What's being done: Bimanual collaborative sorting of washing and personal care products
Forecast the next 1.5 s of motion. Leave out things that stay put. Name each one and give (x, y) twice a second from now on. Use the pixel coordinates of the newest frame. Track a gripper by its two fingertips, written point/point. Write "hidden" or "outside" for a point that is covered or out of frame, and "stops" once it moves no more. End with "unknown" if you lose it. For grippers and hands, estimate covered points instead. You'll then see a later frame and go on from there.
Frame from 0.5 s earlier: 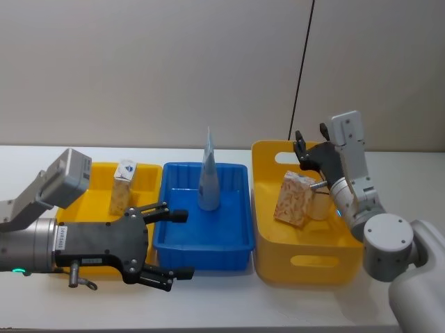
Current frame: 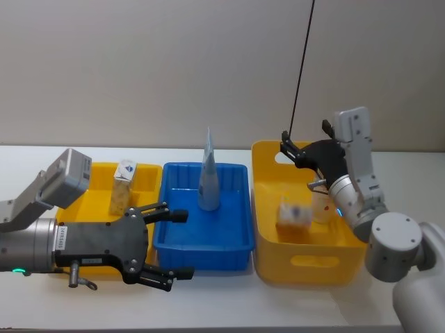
red and white patterned carton: (294, 214) (293, 236) stops
robot's right gripper: (284, 133)/(322, 121) (279, 141)/(317, 129) (277, 167)/(311, 151) (275, 186)/(307, 167)

